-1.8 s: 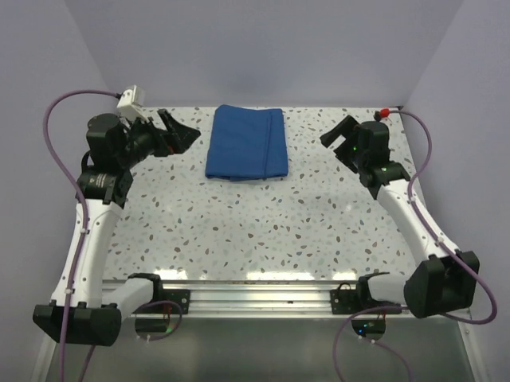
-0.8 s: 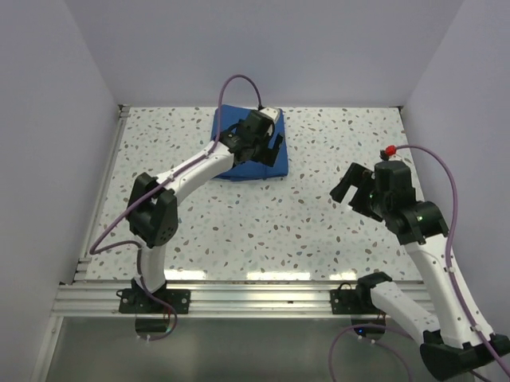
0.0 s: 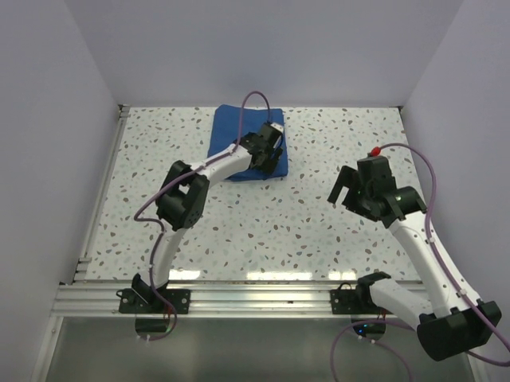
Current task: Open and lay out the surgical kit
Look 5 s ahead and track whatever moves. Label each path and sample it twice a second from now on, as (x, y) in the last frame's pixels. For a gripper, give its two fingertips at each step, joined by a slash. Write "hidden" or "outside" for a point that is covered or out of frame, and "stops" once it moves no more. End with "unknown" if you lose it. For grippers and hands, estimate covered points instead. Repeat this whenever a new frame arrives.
blue surgical drape: (247, 143) (247, 143) (234, 137) (216, 144) (216, 144) (216, 144) (216, 144) (227, 143) (251, 146) (269, 148) (269, 148)
robot's left gripper: (248, 160)/(267, 169) (257, 163)/(257, 163) (183, 117)/(183, 117) (127, 155)/(153, 145) (133, 169)/(160, 159) (138, 179)/(164, 169) (142, 181)/(168, 172) (146, 178)/(172, 169) (161, 170)/(188, 164) (160, 170)/(187, 165) (162, 194)/(189, 189)
robot's right gripper: (330, 198)/(357, 210) (328, 199)/(355, 210) (312, 163)/(338, 172) (249, 134)/(274, 138) (211, 173)/(236, 167) (224, 170)/(247, 164) (238, 171)/(238, 171) (292, 131)/(292, 131) (354, 162)/(378, 169) (352, 132)/(377, 141) (340, 113)/(356, 121)

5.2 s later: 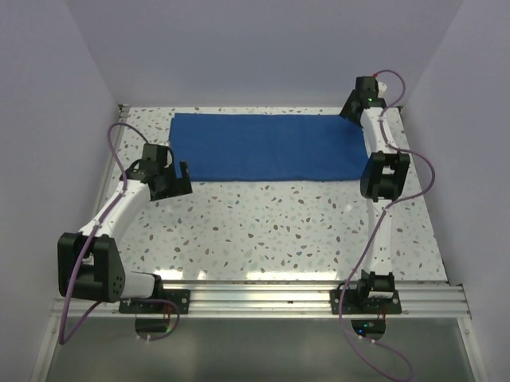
robot's left gripper: (163, 196)/(189, 191) (165, 198)/(191, 193) (167, 201)/(194, 196) (169, 199)/(195, 195) (169, 194)/(196, 190) (167, 195)/(194, 190) (164, 202)/(191, 198) (168, 205)/(195, 201) (168, 205)/(195, 201) (159, 170)/(188, 164) (158, 140)/(187, 131)
robot's right gripper: (347, 118)/(363, 126) (353, 117)/(370, 126) (357, 123)/(360, 125) (360, 119)/(360, 119) (355, 98)/(355, 98) (341, 110)/(363, 119) (347, 113)/(366, 123) (351, 119)/(353, 120) (353, 112)/(355, 112) (327, 111)/(329, 112) (350, 182)/(352, 183)

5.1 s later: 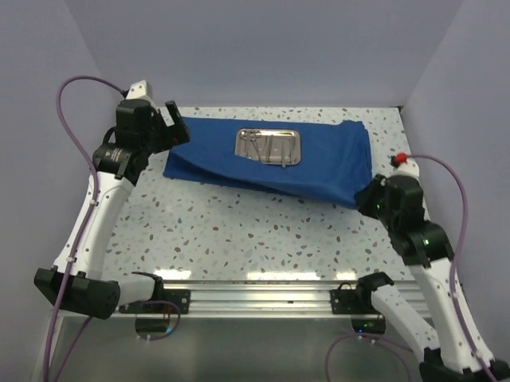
blue surgical drape: (273, 158) (269, 193) (269, 193) (269, 193) (269, 193) (269, 193) (270, 193) (270, 195) (267, 198) (258, 204) (257, 205)
flat steel scalpel handle: (283, 154) (285, 161) (285, 161) (285, 161) (285, 161) (285, 161) (285, 161) (285, 161) (285, 161) (280, 164) (280, 164)
slender steel instrument: (291, 150) (293, 158) (293, 158) (293, 158) (293, 158) (293, 158) (293, 158) (293, 158) (293, 158) (288, 160) (288, 160)
robot's left gripper: (159, 139)/(188, 130) (162, 152)/(189, 140) (174, 177)/(199, 166) (165, 215)/(188, 198) (166, 241)/(188, 223) (169, 238)/(190, 222) (175, 223)/(190, 211) (188, 211)/(188, 211) (176, 226)/(176, 226) (163, 248)/(177, 235) (170, 203)/(195, 187)
robot's right gripper: (356, 194)/(358, 194) (356, 217)/(384, 232) (338, 171)/(351, 178) (316, 133)/(335, 145) (311, 144)/(331, 156) (315, 150)/(334, 162) (318, 151)/(339, 163) (320, 150)/(340, 162) (318, 148)/(337, 161) (319, 148)/(338, 161) (332, 151)/(352, 165)

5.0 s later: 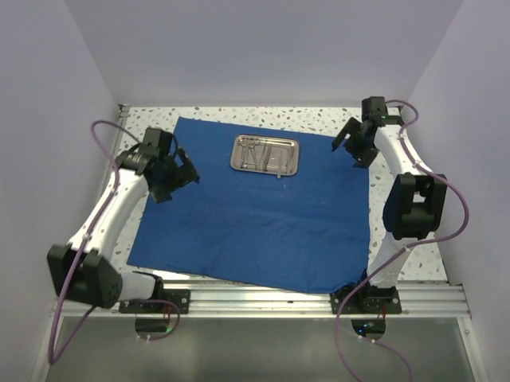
flat steel scalpel handle: (280, 164) (280, 164) (280, 164) (278, 159) stops
slender steel instrument: (288, 160) (288, 160) (288, 160) (285, 154) (283, 148) (284, 151) stops
robot's left gripper: (172, 197)/(197, 181) (162, 154)/(182, 141) (168, 147)/(188, 136) (163, 145)/(183, 135) (157, 141)/(178, 132) (158, 149)/(178, 139) (187, 112)/(209, 105) (256, 106)/(278, 106) (275, 142)/(291, 143) (273, 156)/(287, 158) (271, 162)/(284, 164)
robot's right gripper: (335, 151)/(354, 165) (362, 151)/(378, 167) (357, 163)/(372, 175) (358, 159)/(358, 159) (351, 140)/(351, 141) (353, 141)/(369, 155) (357, 123)/(377, 139) (307, 167)/(332, 172) (327, 187)/(354, 192) (333, 197)/(361, 202) (334, 198)/(362, 202)

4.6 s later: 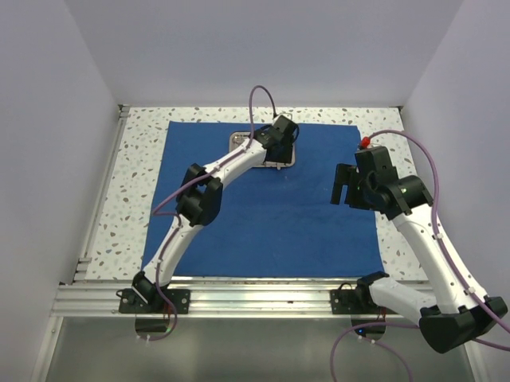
flat steel scalpel handle: (277, 156) (277, 156) (276, 155) (276, 154) hidden hidden (202, 232) stops
robot's left gripper: (273, 159)/(286, 160) (272, 162)/(284, 164) (278, 162)/(278, 162) (272, 141)/(273, 141) (229, 185)/(229, 185) (201, 226)/(202, 226) (198, 212)/(224, 211) (268, 144)/(289, 147) (278, 158)/(294, 161) (285, 159)/(294, 160) (288, 161)/(292, 161)
robot's right gripper: (333, 198)/(362, 202) (333, 198)/(362, 202) (333, 199)/(361, 201) (330, 197)/(358, 200) (315, 178)/(341, 182) (307, 170)/(332, 175) (311, 172)/(337, 176) (320, 183)/(347, 187) (336, 197)/(365, 200) stops

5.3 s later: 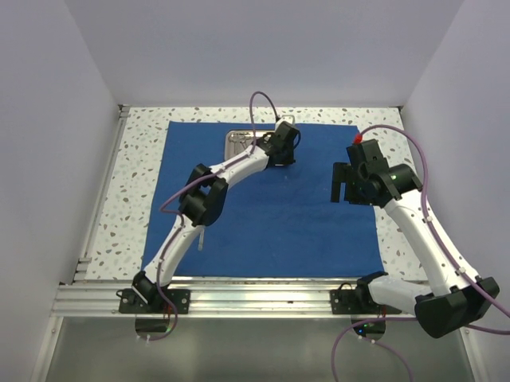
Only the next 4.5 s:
steel instrument tray: (257, 148) (248, 146) stops
slender steel instrument: hidden hidden (271, 149) (271, 149) (271, 149) (269, 148) hidden hidden hidden (202, 234)
robot's left gripper: (285, 160)/(288, 160) (275, 155)/(278, 155) (267, 147)/(277, 148) (262, 156)/(271, 156) (267, 156)/(267, 156) (267, 154)/(267, 155) (257, 137)/(257, 137) (208, 211)/(208, 211) (199, 233)/(201, 233) (194, 218)/(219, 217)
robot's right gripper: (336, 198)/(366, 200) (334, 198)/(363, 200) (331, 198)/(359, 200) (331, 201)/(360, 203) (330, 202)/(359, 204) (330, 200)/(358, 202) (328, 197)/(356, 200) (317, 185)/(344, 188) (296, 137)/(322, 142) (270, 129)/(292, 134)

